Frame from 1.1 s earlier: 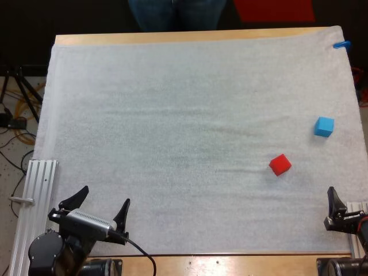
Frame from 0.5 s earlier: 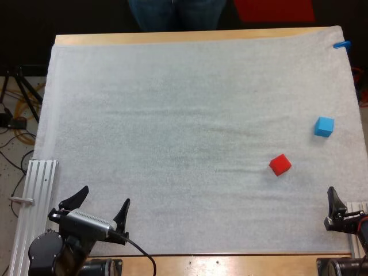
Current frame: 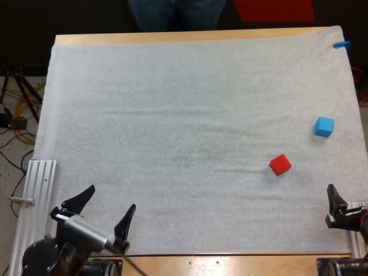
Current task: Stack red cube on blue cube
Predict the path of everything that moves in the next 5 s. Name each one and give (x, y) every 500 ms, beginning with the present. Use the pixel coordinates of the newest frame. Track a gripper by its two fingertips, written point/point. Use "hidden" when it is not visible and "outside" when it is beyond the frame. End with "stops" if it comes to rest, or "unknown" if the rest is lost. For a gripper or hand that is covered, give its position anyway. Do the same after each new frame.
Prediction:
red cube: (280, 164) (280, 164) (280, 164) (280, 164) (280, 164) (281, 164) hidden hidden (323, 125) (328, 120) (329, 117)
robot's left gripper: (94, 191)/(131, 208) (117, 177)/(147, 207) (135, 173)/(164, 204) (138, 171)/(166, 201) (137, 173)/(166, 202) (137, 173)/(166, 202) (137, 173)/(166, 203) (142, 177)/(168, 208) stops
robot's right gripper: (330, 190)/outside (325, 178)/(367, 160) (305, 175)/(339, 152) (279, 164)/(305, 140) (273, 167)/(296, 148) (275, 172)/(290, 159) (285, 161)/(297, 151) (312, 136)/(327, 128) (319, 128)/(334, 122) (329, 123)/(346, 120) (325, 118)/(340, 116)

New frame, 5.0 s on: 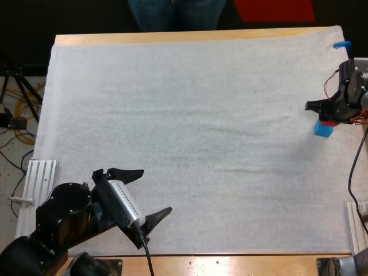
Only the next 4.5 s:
robot's left gripper: (144, 175)/(169, 206) (144, 174)/(170, 206) (144, 172)/(170, 204) (122, 146)/(156, 167) (58, 142)/(103, 149) (52, 211)/(101, 222) (66, 224)/(110, 235) (75, 194)/(117, 205) (85, 192)/(123, 201) (85, 192)/(123, 201)
robot's right gripper: (325, 118)/(340, 116) (322, 118)/(343, 116) (335, 115)/(362, 112) (322, 106)/(351, 99) (334, 136)/(366, 129) (352, 174)/outside (356, 193)/outside (343, 183)/outside (338, 192)/outside (338, 193)/outside

